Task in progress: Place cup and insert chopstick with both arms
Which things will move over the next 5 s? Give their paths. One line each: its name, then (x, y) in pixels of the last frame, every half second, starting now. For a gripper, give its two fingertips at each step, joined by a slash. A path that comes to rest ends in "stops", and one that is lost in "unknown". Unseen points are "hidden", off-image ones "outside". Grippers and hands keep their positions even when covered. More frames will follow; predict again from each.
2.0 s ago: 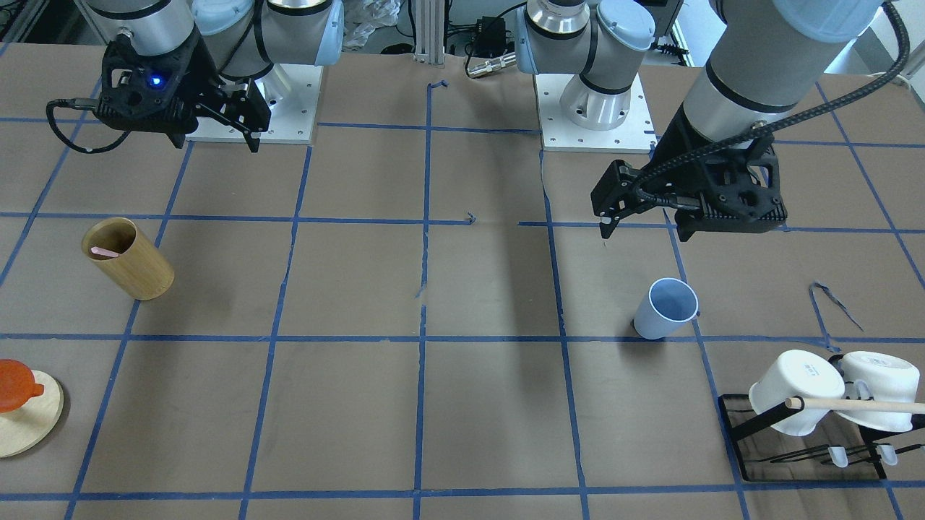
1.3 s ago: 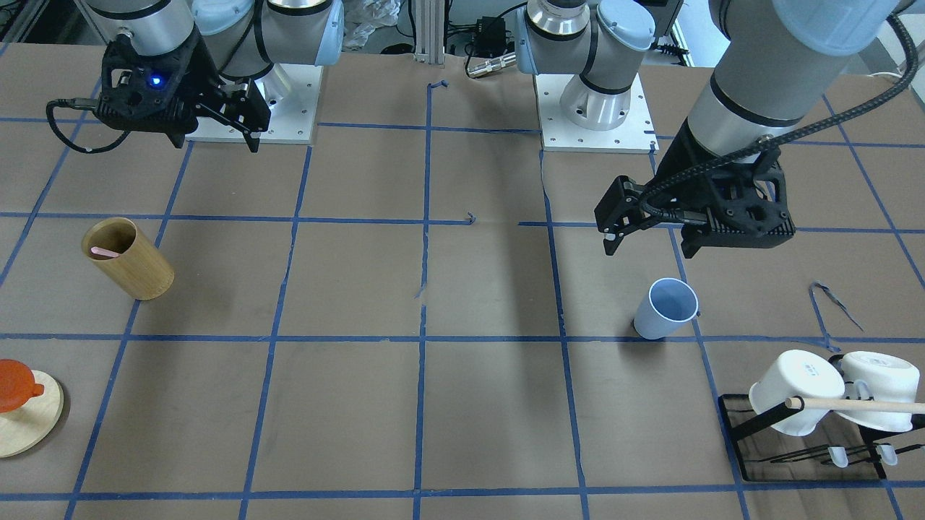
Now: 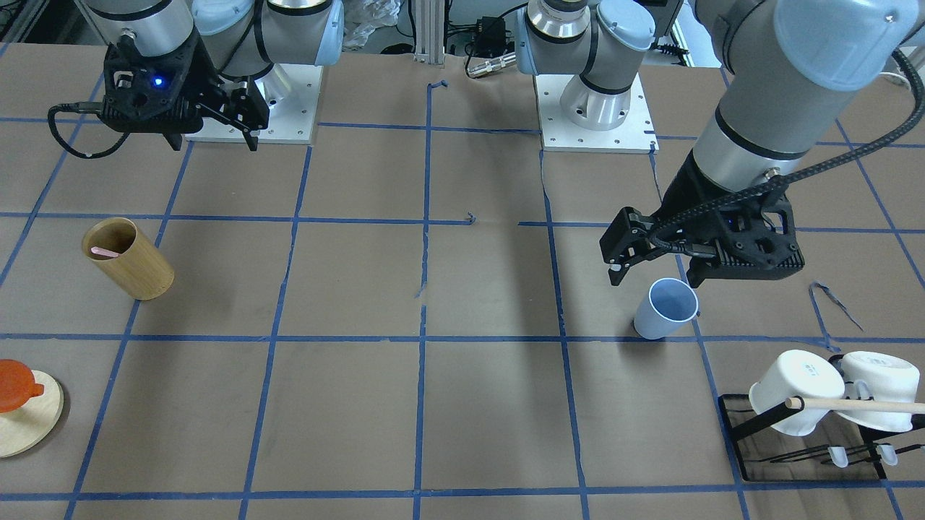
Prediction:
light blue cup: (666, 309) (666, 309) (666, 309) (666, 309) (665, 310) (663, 310) (661, 311) (653, 312) (552, 330) (456, 347) (445, 352)
robot's left gripper: (687, 281)/(615, 280) (688, 298)/(617, 297) (685, 326)/(614, 324) (671, 333)/(607, 324) (666, 323)/(610, 312) (684, 307)/(629, 301) (672, 309)/(632, 307) (645, 312)/(642, 311) (561, 322)/(559, 323) (444, 344)/(441, 345) (418, 357)/(416, 357)
robot's right gripper: (253, 147)/(183, 146) (252, 147)/(183, 146) (252, 148)/(183, 147) (250, 149)/(180, 153) (238, 160)/(166, 172) (184, 177)/(114, 198) (143, 206)/(78, 234) (131, 233)/(69, 264) (122, 248)/(78, 270) (118, 251)/(87, 267) (116, 248)/(96, 258)

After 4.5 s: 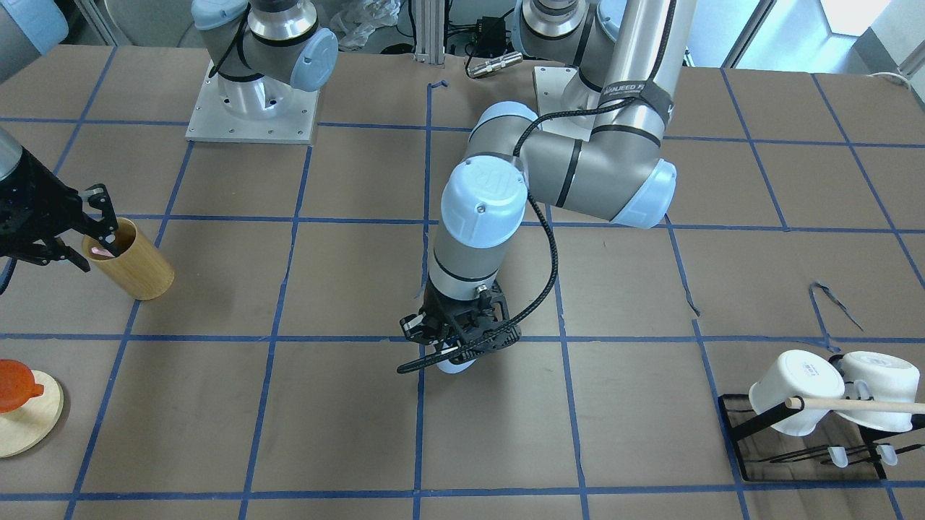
light blue cup: (457, 347) (445, 352) (434, 357) (423, 361) stops
pink chopstick: (124, 259) (124, 259) (124, 259) (124, 258) (123, 251) (122, 244) (105, 241) (86, 237) (73, 205) (135, 226) (240, 277)
robot's left gripper: (448, 343)/(445, 344) (418, 356)/(416, 357) (438, 351)/(402, 363) (529, 355)/(465, 364) (676, 273)/(608, 277) (708, 230)/(640, 233) (714, 229)/(647, 232) (716, 238)/(650, 241) (716, 216)/(648, 220) (704, 226)/(638, 229) (701, 214)/(632, 216)
robot's right gripper: (118, 251)/(87, 267) (116, 248)/(95, 259) (115, 245)/(100, 253) (111, 246)/(103, 250) (110, 244)/(104, 247) (101, 234)/(95, 236) (77, 229)/(71, 232) (52, 225)/(45, 228) (32, 183)/(24, 186) (99, 210)/(92, 213) (257, 271)/(250, 274)

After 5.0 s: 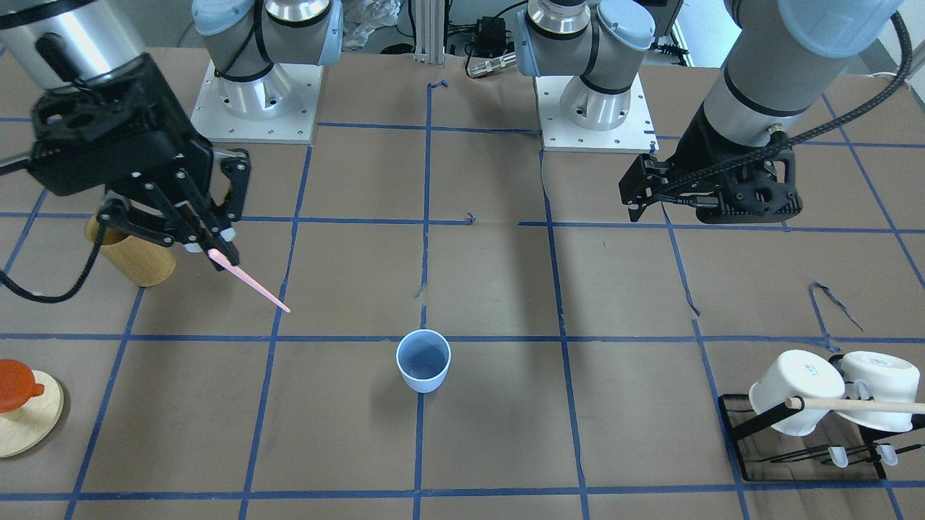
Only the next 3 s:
pink chopstick: (250, 282) (361, 330) (421, 344) (425, 335) (423, 341) (423, 358) (423, 375)
robot's left gripper: (699, 214)/(630, 216) (672, 210)/(603, 209) (656, 194)/(584, 190) (647, 194)/(576, 189) (645, 195)/(574, 190) (647, 195)/(575, 191) (658, 190)/(586, 187)
robot's right gripper: (270, 277)/(262, 280) (375, 325)/(368, 328) (422, 328)/(415, 331) (423, 318)/(416, 320) (425, 315)/(412, 320) (434, 298)/(365, 318) (323, 255)/(247, 263)

